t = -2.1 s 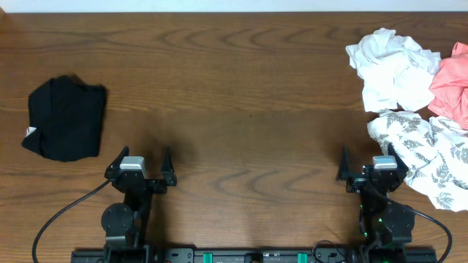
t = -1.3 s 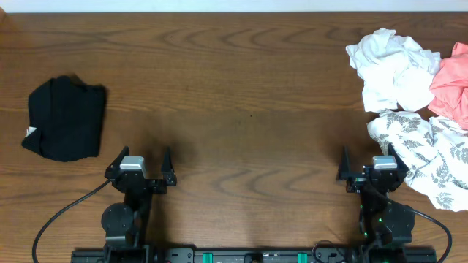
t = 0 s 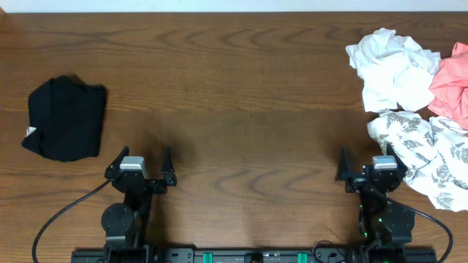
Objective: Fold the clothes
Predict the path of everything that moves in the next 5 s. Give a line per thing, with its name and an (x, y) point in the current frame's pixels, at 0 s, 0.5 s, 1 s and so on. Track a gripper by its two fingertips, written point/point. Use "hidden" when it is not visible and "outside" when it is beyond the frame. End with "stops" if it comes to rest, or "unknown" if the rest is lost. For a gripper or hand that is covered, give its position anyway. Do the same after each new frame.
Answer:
white t-shirt with robot print: (393, 70) (393, 70) (393, 70) (393, 70) (393, 70) (393, 70) (393, 68) (393, 66) (382, 66) (344, 71) (312, 93)
robot's left gripper: (129, 149)/(167, 149) (130, 152)/(167, 150) (123, 136)/(162, 133) (121, 139)/(161, 133) (121, 138)/(161, 133) (122, 138)/(162, 133) (122, 138)/(162, 132) (122, 137)/(161, 132) (121, 135)/(161, 130) (121, 135)/(161, 130) (130, 124)/(168, 121)
robot's right gripper: (343, 147)/(385, 145) (346, 144)/(385, 146) (354, 114)/(397, 118) (351, 92)/(392, 96) (438, 46)/outside (404, 70)/(429, 81) (398, 80)/(405, 84) (424, 49)/(424, 49) (386, 39)/(386, 39) (334, 32)/(334, 32) outside

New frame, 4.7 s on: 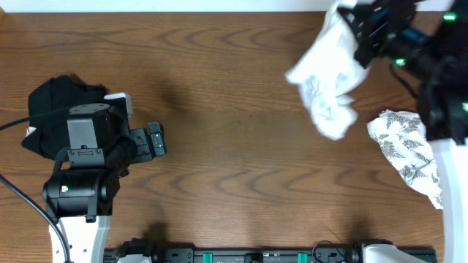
white t-shirt with robot print: (331, 73) (303, 103) (328, 91) (348, 78) (334, 77) (316, 79) (313, 84) (309, 90) (282, 113) (267, 122) (267, 121)
robot's left gripper: (121, 133)/(161, 128) (134, 122)/(172, 119) (136, 122)/(174, 120) (136, 122)/(174, 120) (138, 122)/(175, 120) (138, 122)/(175, 120) (138, 122)/(175, 120) (138, 122)/(175, 120) (138, 122)/(175, 120) (139, 130)/(176, 127) (163, 155)/(192, 145)
robot's right gripper: (342, 4)/(342, 4) outside outside outside outside outside outside outside (226, 88)/(240, 64) (318, 58)/(360, 42) (353, 59)/(398, 55)

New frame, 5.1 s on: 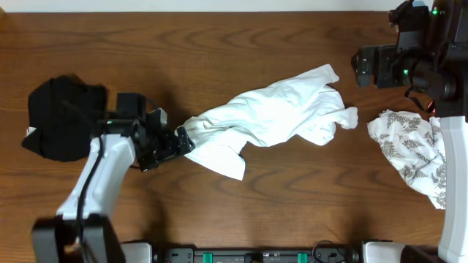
white t-shirt with robot print: (267, 121) (267, 121) (267, 121) (264, 123) (262, 123) (262, 123) (265, 123) (259, 122) (241, 126) stops
robot's left gripper: (165, 157)/(194, 146) (174, 155)/(200, 144) (193, 150)/(193, 149) (182, 125)/(182, 125) (156, 127)/(172, 122) (164, 146)/(186, 137) (191, 139)/(192, 139) (182, 125)/(183, 125) (167, 124)/(168, 124) stops
robot's right gripper: (353, 60)/(398, 56) (353, 62)/(398, 58) (353, 62)/(398, 59) (365, 86)/(411, 88) (352, 108)/(394, 111) (352, 107)/(394, 110) (352, 106)/(394, 109) (352, 104)/(394, 107) (347, 112)/(388, 114) (314, 126)/(345, 125) (305, 144)/(330, 138)

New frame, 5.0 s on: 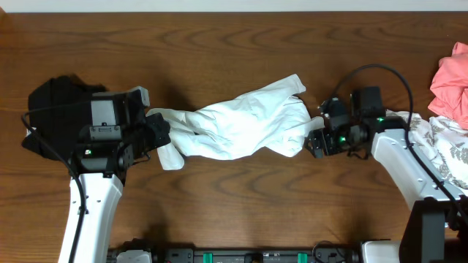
white t-shirt with robot print: (241, 126) (241, 126) (241, 126) (254, 108) (265, 100) (274, 96) (280, 88) (271, 60) (261, 32) (255, 46) (276, 72)
robot's left gripper: (167, 125)/(167, 125) (167, 125)/(167, 125) (167, 125)/(167, 125) (163, 103)/(164, 103) (141, 103)/(142, 103) (155, 88)/(156, 88) (134, 83)/(135, 83) (136, 54)/(137, 54) (161, 0)/outside (171, 58)/(171, 58) (176, 59)/(177, 59)
robot's right gripper: (305, 144)/(330, 138) (304, 137)/(326, 125) (315, 131)/(315, 131) (348, 80)/(348, 80) (396, 42)/(396, 42) (399, 43)/(399, 43) (432, 35)/(432, 35) (403, 13)/(403, 13) outside (387, 28)/(387, 28) (384, 39)/(384, 39)

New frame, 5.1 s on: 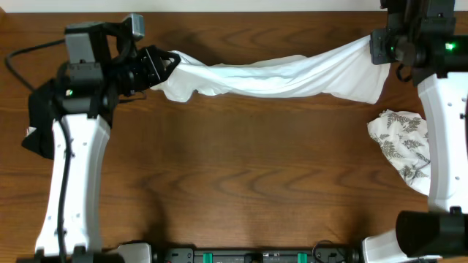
white t-shirt with robot print: (282, 75) (283, 88) (288, 118) (263, 71) (251, 26) (252, 52) (257, 84) (261, 110) (262, 110) stops
robot's left gripper: (175, 57)/(176, 57) (157, 81)/(158, 81) (146, 78)/(147, 78) (155, 16)/(156, 16) outside (166, 79)/(167, 79) (162, 130)/(180, 125) (164, 138)/(181, 132) (164, 137)/(181, 131) (173, 144)/(193, 139) (191, 172)/(210, 169)
robot's right gripper: (386, 38)/(386, 38) (444, 33)/(444, 33) (424, 24)/(424, 24) outside outside (380, 56)/(380, 56) (369, 121)/(369, 121) (357, 158)/(357, 158) (367, 168)/(367, 168) (375, 161)/(375, 161) (375, 161)/(375, 161)

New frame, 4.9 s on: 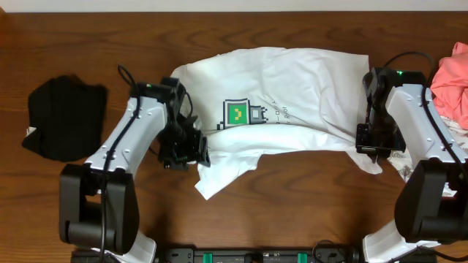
white t-shirt with robot print: (265, 111) (265, 111) (265, 111) (263, 114) (261, 119) (260, 123) (260, 123) (260, 123) (265, 123) stops
robot's left gripper: (190, 169)/(210, 166) (194, 172)/(213, 167) (209, 166)/(210, 165) (200, 175)/(200, 175) (181, 180)/(182, 180) (179, 180)/(180, 180) (178, 179)/(179, 179) (178, 178)/(179, 178) (178, 178)/(179, 178) (177, 178)/(180, 177) (174, 146)/(182, 144)
robot's right gripper: (375, 161)/(375, 161) (375, 161)/(375, 161) (375, 161)/(375, 161) (375, 161)/(375, 161) (373, 162)/(374, 162) (371, 161)/(378, 162) (352, 101)/(352, 101) (345, 100)/(345, 100) (354, 81)/(354, 81) (352, 74)/(355, 74) (360, 56)/(370, 58)

